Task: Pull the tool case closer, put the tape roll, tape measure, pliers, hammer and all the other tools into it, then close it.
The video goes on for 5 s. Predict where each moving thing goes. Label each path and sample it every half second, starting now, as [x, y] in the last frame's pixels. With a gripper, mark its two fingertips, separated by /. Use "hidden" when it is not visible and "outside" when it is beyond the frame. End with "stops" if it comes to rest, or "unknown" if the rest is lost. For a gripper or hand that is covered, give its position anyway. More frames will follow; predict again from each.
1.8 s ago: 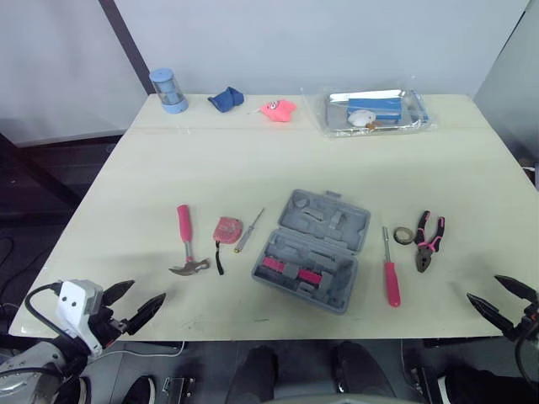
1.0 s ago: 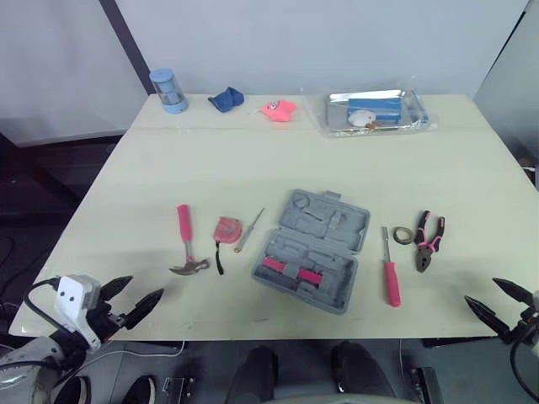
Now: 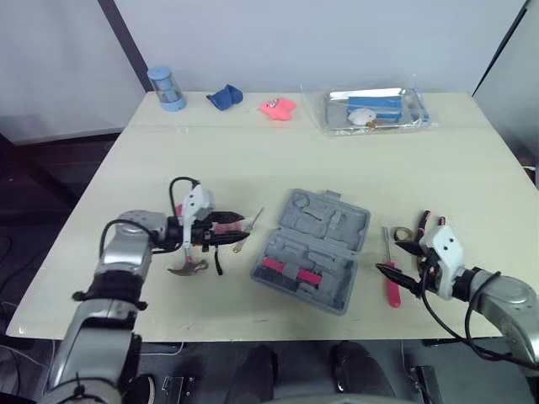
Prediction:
grey plastic tool case: [312, 252] [312, 252] [312, 252] [312, 253] [312, 255] [311, 268] [311, 287] [313, 298] [314, 302] stops
left gripper: [244, 217]/[250, 234] [265, 223]/[267, 226] [268, 226]/[270, 228] [272, 229]/[274, 231] [277, 232]/[278, 235] [275, 248]/[276, 251] [270, 271]/[270, 274] [268, 286]/[268, 289] [269, 289]/[269, 292] stops
right gripper: [394, 242]/[376, 264] [366, 256]/[365, 258] [359, 254]/[358, 257] [355, 254]/[354, 256] [355, 255]/[354, 258] [356, 265]/[355, 268] [357, 279]/[356, 282] [356, 286]/[355, 289] [357, 290]/[357, 293] [359, 290]/[358, 293] [364, 292]/[363, 294]

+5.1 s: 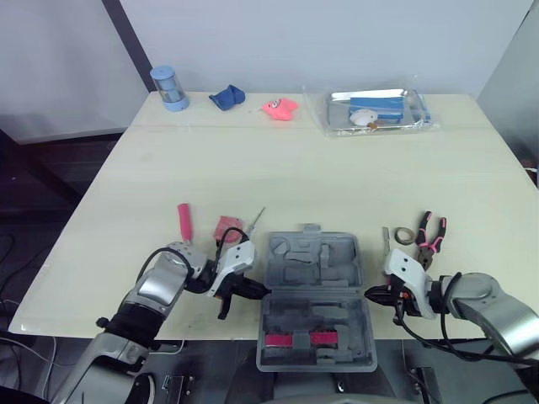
small dark tape roll: [403, 236] [403, 236] [403, 236] [403, 236] [403, 236] [404, 236] [404, 236] [399, 235] [361, 229] [295, 232] hidden
left gripper: [270, 290]/[270, 293] [244, 282]/[247, 285] [154, 271]/[167, 277] [122, 277]/[149, 292] [184, 257]/[201, 290] [216, 247]/[228, 287] [235, 241]/[245, 285] [246, 237]/[255, 281] [223, 238]/[240, 273] [209, 248]/[232, 278] [204, 246]/[229, 273]
right gripper: [365, 292]/[364, 295] [403, 280]/[400, 283] [478, 272]/[466, 280] [511, 283]/[485, 299] [453, 240]/[439, 272] [427, 231]/[422, 258] [413, 235]/[415, 250] [398, 236]/[404, 242] [361, 230]/[367, 236] [288, 237]/[295, 242] [266, 247]/[273, 253]

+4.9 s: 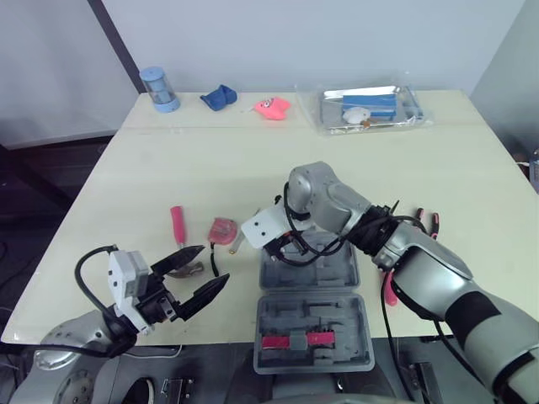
left gripper: [205, 246]/[230, 274] [200, 245]/[226, 272] [198, 243]/[224, 270] [198, 242]/[225, 268] [200, 240]/[225, 267] [200, 239]/[223, 267] [199, 240]/[221, 268] [181, 246]/[205, 270] [151, 256]/[179, 274] [118, 284]/[148, 294] [124, 274]/[156, 285]
right gripper: [266, 247]/[273, 252] [266, 250]/[272, 256] [267, 251]/[274, 257] [267, 251]/[274, 257] [272, 241]/[275, 249] [274, 234]/[274, 243] [274, 239]/[274, 246] [318, 239]/[316, 245] [391, 233]/[386, 239] [507, 279]/[482, 292] [510, 279]/[480, 296]

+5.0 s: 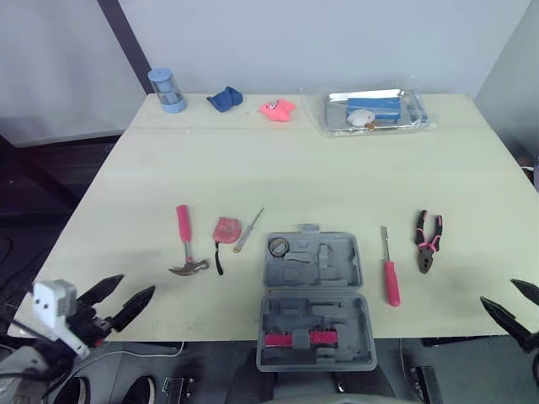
pink tape measure: [227, 231] [229, 230] [229, 230] [229, 230] [227, 233] [224, 239] [225, 257] [228, 281] [228, 290] stops
left gripper: [124, 274]/[156, 285] [168, 252]/[202, 260] [186, 249]/[213, 255] [204, 246]/[224, 250] [214, 248]/[227, 251] [219, 254]/[226, 256] [224, 275]/[228, 277] [225, 300]/[229, 302] [213, 303]/[233, 315] [213, 284]/[236, 309] [221, 274]/[237, 305]
right gripper: [510, 279]/[480, 296] [453, 240]/[433, 272] [439, 236]/[426, 273] [426, 232]/[418, 274] [419, 232]/[415, 278] [418, 235]/[415, 283] [410, 246]/[411, 298] [402, 250]/[407, 304] [399, 247]/[403, 299] [397, 243]/[401, 295] [397, 240]/[399, 292]

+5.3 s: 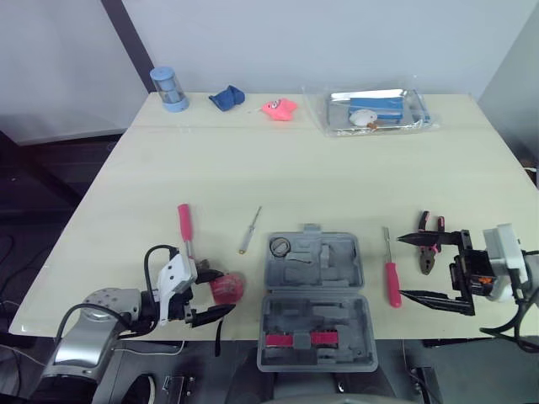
pink tape measure: [227, 289] [227, 288] [219, 298] [255, 271] [326, 258] [348, 255] [385, 267] [427, 285] [426, 297] stops
left gripper: [224, 274]/[236, 306] [222, 275]/[234, 303] [218, 282]/[223, 314] [257, 253]/[256, 290] [329, 240]/[326, 278] [342, 237]/[336, 278] [321, 243]/[314, 293] [296, 253]/[287, 308] [287, 260]/[277, 317] [282, 261]/[269, 321] [274, 264]/[262, 326]
right gripper: [397, 239]/[398, 291] [398, 240]/[401, 294] [393, 241]/[397, 293] [378, 240]/[374, 276] [351, 253]/[342, 268] [342, 260]/[338, 263] [381, 270]/[376, 272] [426, 288]/[422, 290] [432, 302]/[429, 304] [436, 287]/[434, 315] [431, 279]/[432, 319]

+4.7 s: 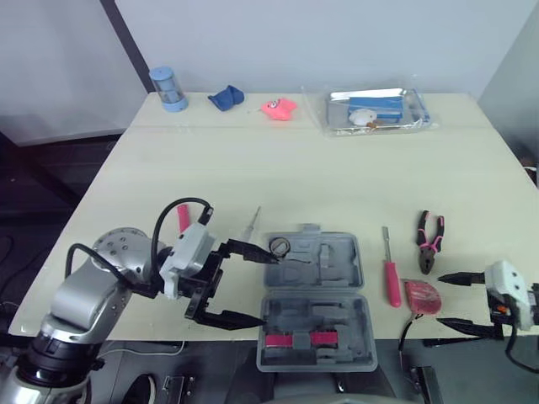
pink tape measure: [423, 298] [423, 298] [422, 298] [411, 289] [387, 267] [362, 245] [353, 243] [348, 246] [344, 249] stops
left gripper: [280, 262]/[266, 322] [270, 265]/[258, 328] [268, 263]/[257, 325] [264, 257]/[256, 316] [253, 247]/[254, 301] [242, 237]/[251, 286] [238, 236]/[249, 283] stops
right gripper: [437, 279]/[435, 319] [427, 280]/[430, 320] [421, 281]/[425, 317] [409, 274]/[412, 306] [385, 253]/[388, 283] [360, 233]/[364, 260] [352, 232]/[355, 257] [348, 235]/[350, 259] [344, 238]/[345, 261] [345, 234]/[343, 256] [343, 226]/[337, 246]

